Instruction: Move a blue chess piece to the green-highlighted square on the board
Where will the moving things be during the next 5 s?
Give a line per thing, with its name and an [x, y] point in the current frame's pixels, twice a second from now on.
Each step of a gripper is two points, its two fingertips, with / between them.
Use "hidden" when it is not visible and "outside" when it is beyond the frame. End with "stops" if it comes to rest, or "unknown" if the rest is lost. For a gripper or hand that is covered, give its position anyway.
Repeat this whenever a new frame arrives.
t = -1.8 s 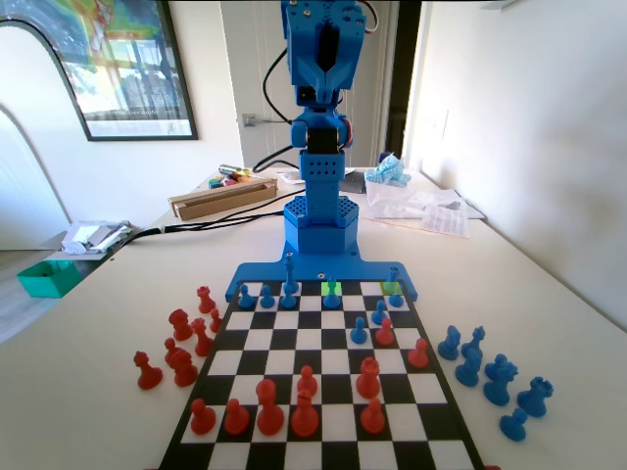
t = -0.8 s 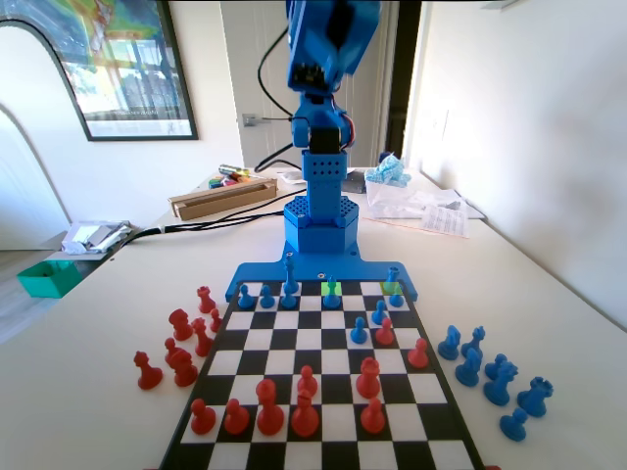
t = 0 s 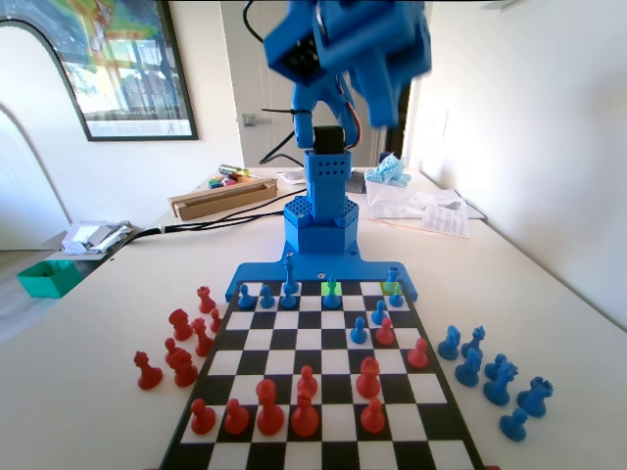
blue chess rook: [392, 281] [392, 281] [392, 281] [392, 281] [392, 281] [392, 281] [392, 281] [392, 281] [390, 279] [385, 276] [365, 266]
gripper: [387, 163]/[387, 163] [387, 263]/[388, 260] [392, 270]/[392, 266] [393, 282]/[392, 273] [399, 287]/[398, 279] [396, 289]/[395, 281] [395, 293]/[394, 285] [392, 295]/[391, 289] [392, 295]/[392, 292] [386, 292]/[386, 289] [366, 281]/[367, 278]

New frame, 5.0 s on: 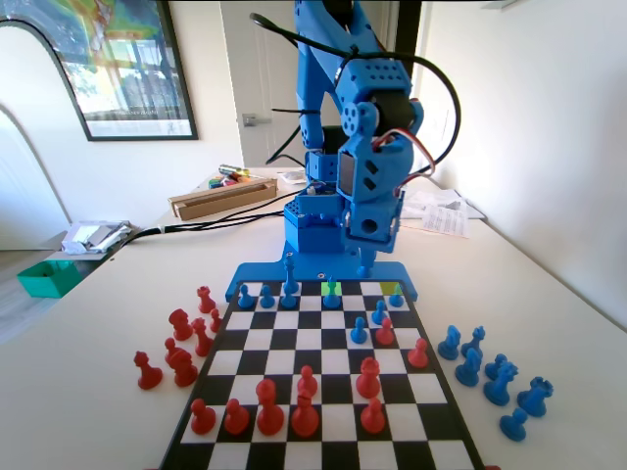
blue chess rook: [365, 266] [346, 264] [332, 265] [328, 272] [331, 279] stops
gripper: [366, 281]/[367, 278] [351, 280]/[352, 277] [336, 278]/[337, 276] [330, 288]/[331, 286] [332, 294]/[333, 291] [334, 299]/[337, 294] [335, 296]/[339, 289] [345, 281]/[349, 274] [359, 232]/[359, 232] [336, 160]/[336, 160] [329, 140]/[329, 140]

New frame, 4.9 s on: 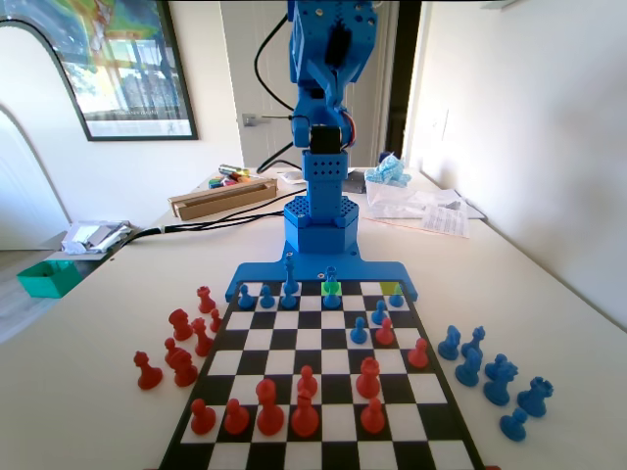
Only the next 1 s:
gripper: [331, 136]/[331, 136] [325, 133]/[325, 133] [318, 124]/[318, 124]

